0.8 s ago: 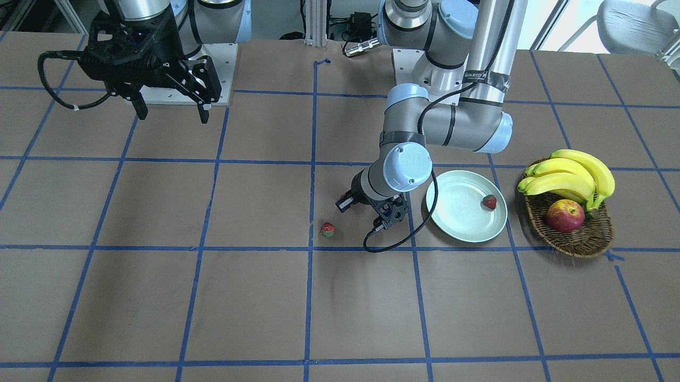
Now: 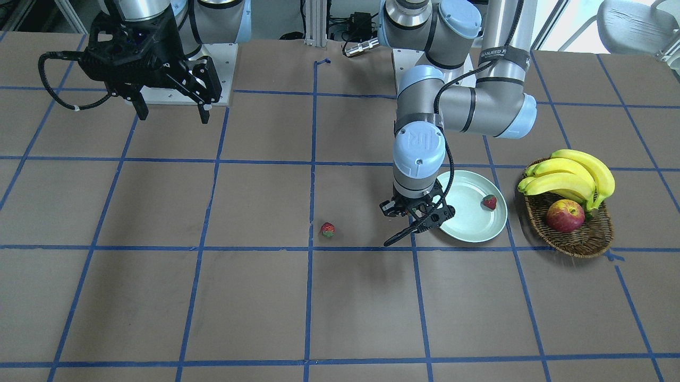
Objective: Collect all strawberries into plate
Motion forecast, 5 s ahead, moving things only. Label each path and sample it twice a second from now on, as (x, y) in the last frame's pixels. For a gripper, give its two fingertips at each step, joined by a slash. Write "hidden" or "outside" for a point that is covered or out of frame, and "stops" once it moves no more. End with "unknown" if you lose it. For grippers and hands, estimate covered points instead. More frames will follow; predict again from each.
robot's left gripper: (413, 206)/(402, 212) (453, 206)/(440, 211) (474, 203)/(461, 206) (476, 199)/(451, 205) (422, 201)/(388, 214) (372, 205)/(344, 224) (358, 224)/(324, 233) (340, 220)/(308, 225) (331, 221)/(310, 224) (332, 225)/(330, 225) (350, 219)/(349, 219)

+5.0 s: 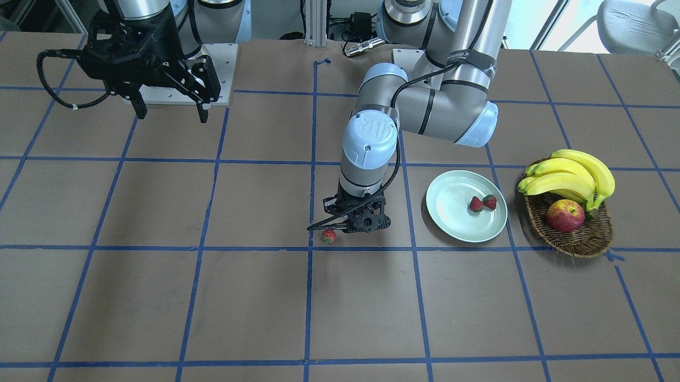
red strawberry: (329, 237) hidden hidden hidden hidden hidden hidden hidden hidden (444, 202) (443, 200)
robot's left gripper: (349, 219)/(349, 219) (356, 221)/(348, 222) (358, 239)/(322, 238) (352, 241)/(320, 240) (342, 241)/(329, 241) (364, 231)/(350, 230) (418, 211)/(404, 211) (479, 209)/(465, 209) (478, 208)/(453, 207) (489, 197)/(447, 196) (490, 178)/(444, 178)

